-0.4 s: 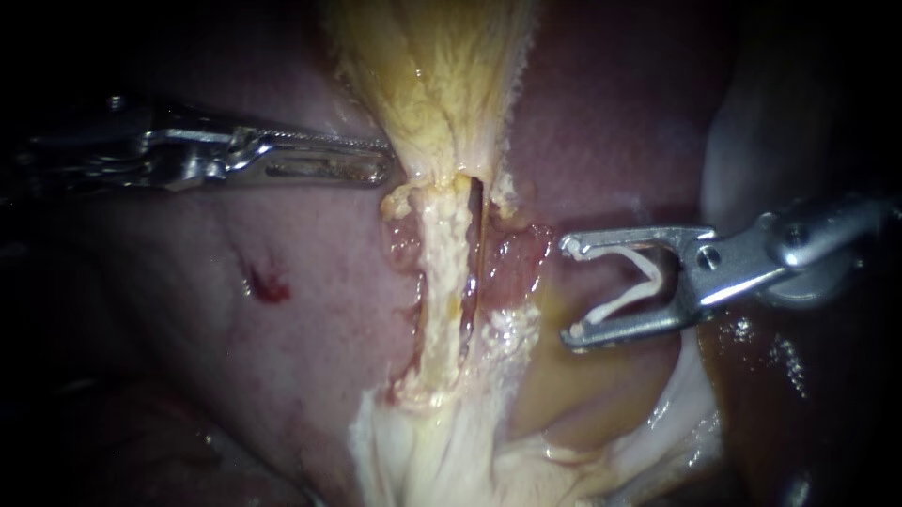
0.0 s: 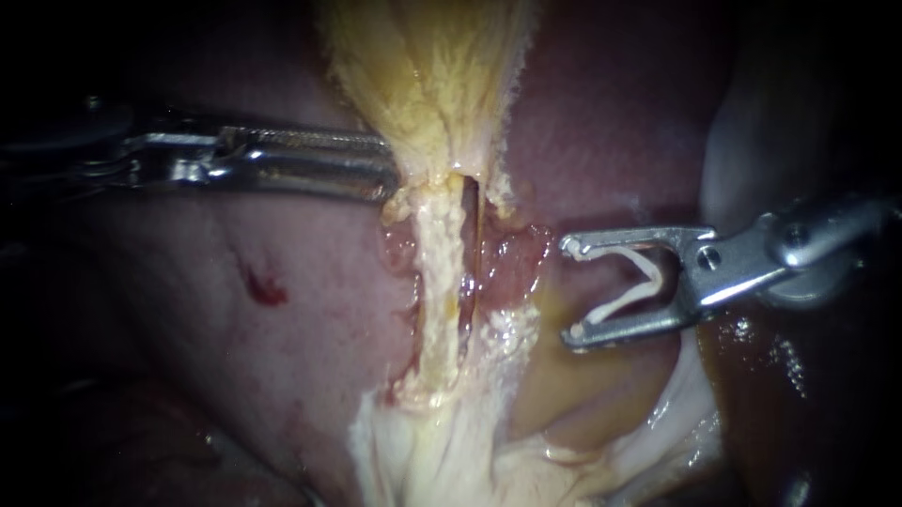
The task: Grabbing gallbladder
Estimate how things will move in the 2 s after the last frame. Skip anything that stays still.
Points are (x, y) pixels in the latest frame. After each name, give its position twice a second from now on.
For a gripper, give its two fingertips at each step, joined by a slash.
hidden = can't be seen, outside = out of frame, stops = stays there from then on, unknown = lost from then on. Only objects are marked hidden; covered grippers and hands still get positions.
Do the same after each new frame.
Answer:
left gripper: (389, 145)/(396, 186) (342, 145)/(355, 234) (388, 153)/(405, 241) (415, 161)/(432, 213) (423, 178)/(430, 206)

